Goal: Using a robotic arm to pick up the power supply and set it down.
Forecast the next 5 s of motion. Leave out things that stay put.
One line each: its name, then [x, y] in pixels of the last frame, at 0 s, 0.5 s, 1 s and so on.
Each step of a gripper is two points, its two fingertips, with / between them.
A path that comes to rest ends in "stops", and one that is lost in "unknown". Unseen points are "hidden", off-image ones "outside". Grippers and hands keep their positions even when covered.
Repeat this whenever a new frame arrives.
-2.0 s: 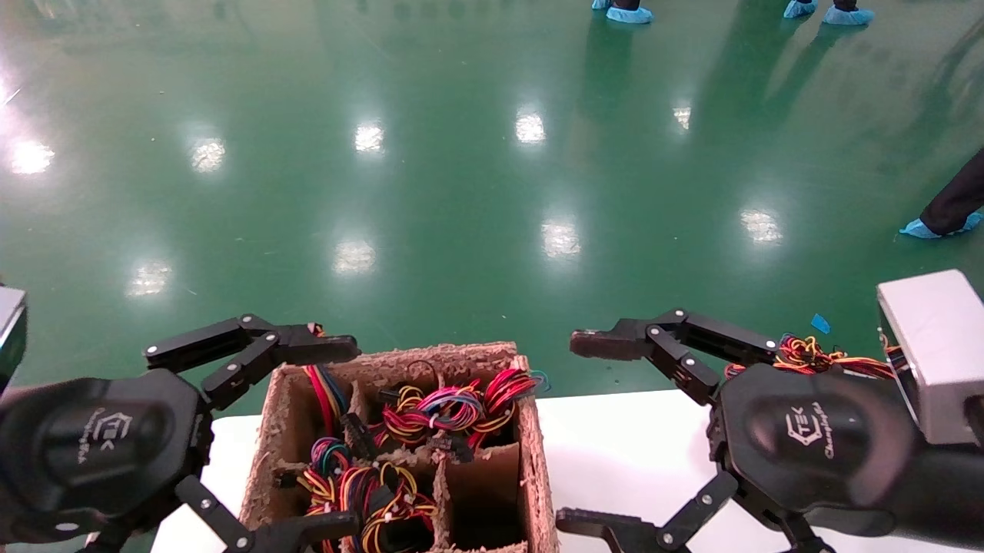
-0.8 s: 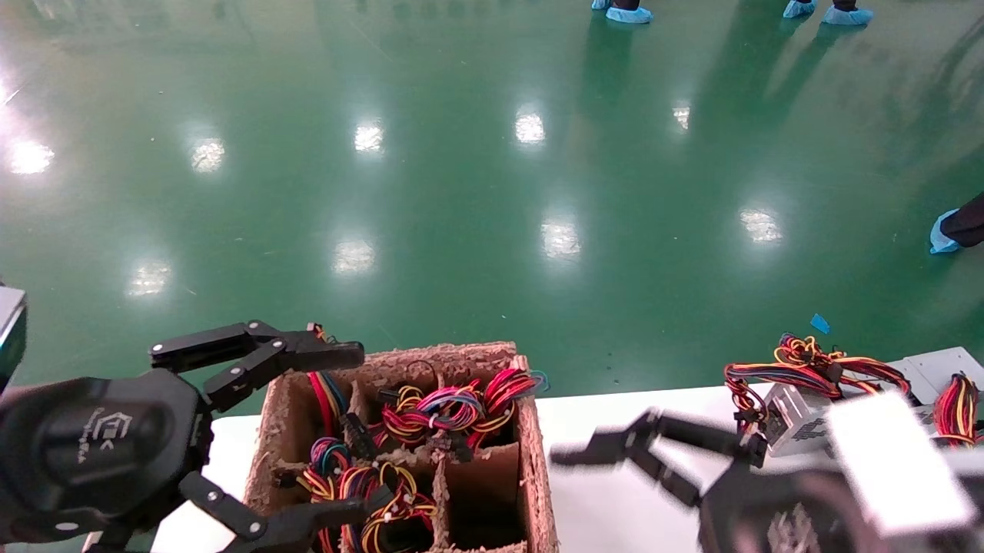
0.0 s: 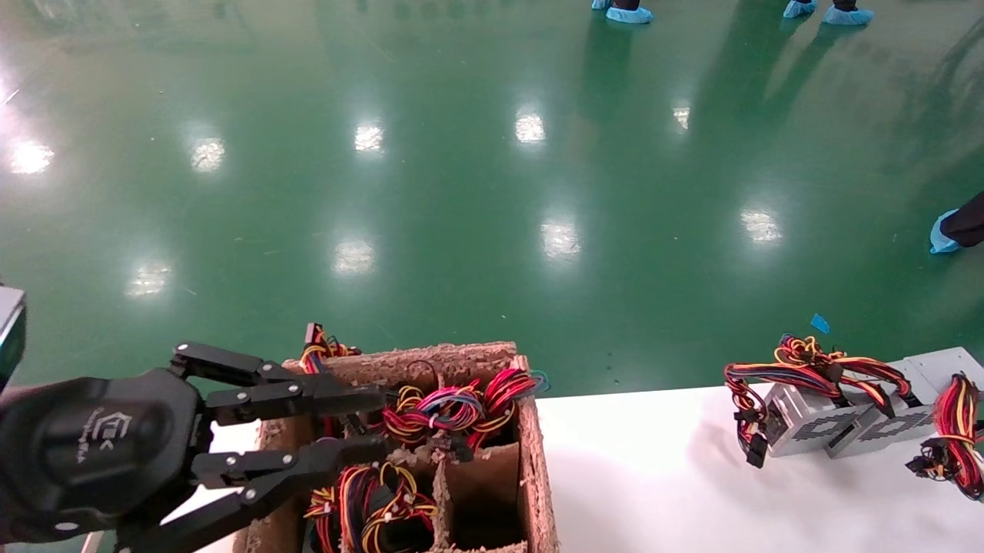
gray power supply with colored cables: hidden hidden hidden hidden hidden hidden [653, 422] [715, 369] [706, 407] [707, 406] [746, 415]
robot's left gripper: [349, 434]/[350, 379] [353, 412]/[353, 399] stops
robot's right gripper: outside outside outside outside outside outside [849, 309]/[830, 297] [847, 254]/[840, 252] [803, 289]/[802, 290] [789, 310]/[789, 311] [798, 307]/[799, 309]

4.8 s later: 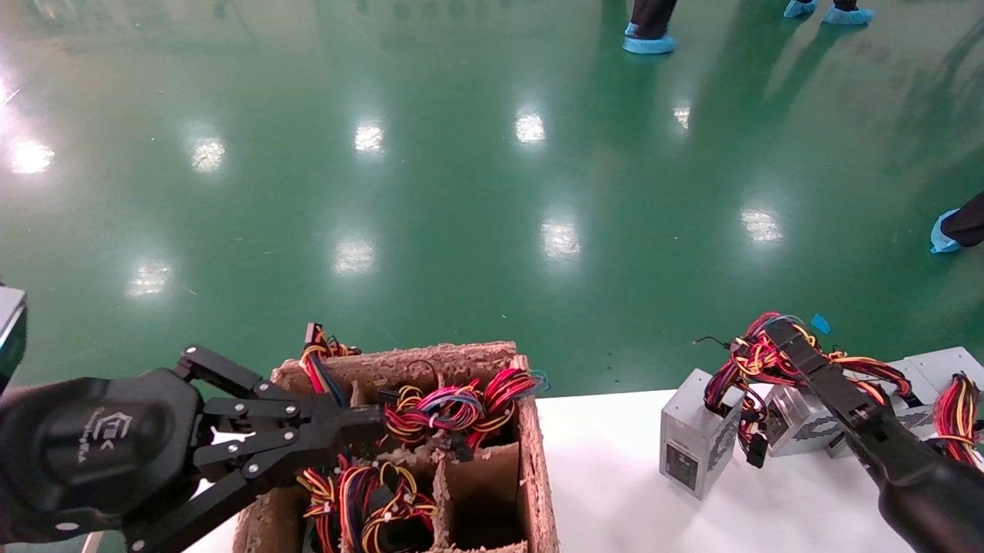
gray power supply with colored cables: [709, 419] [801, 409] [893, 398] [957, 395] hidden hidden hidden [966, 517] [952, 496] stops
robot's right gripper: [785, 315]/[786, 317] [876, 276]/[876, 278] outside outside outside outside outside outside outside outside outside

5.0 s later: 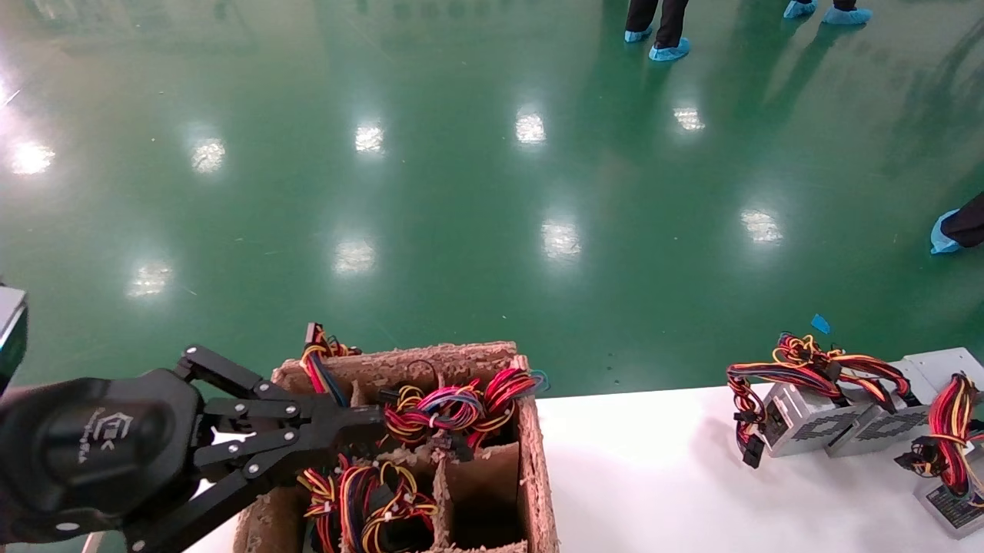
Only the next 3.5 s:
robot's left gripper: [353, 409]/[353, 401] [353, 409]/[353, 401] [353, 409]/[353, 401] [353, 408]/[353, 401] [353, 411]/[353, 399] [349, 433]/[350, 378] [335, 468]/[338, 352] [320, 491]/[326, 338]
robot's right gripper: outside outside outside outside [933, 252]/[941, 234] [751, 317]/[758, 242] [600, 466]/[610, 333] [568, 513]/[575, 373]

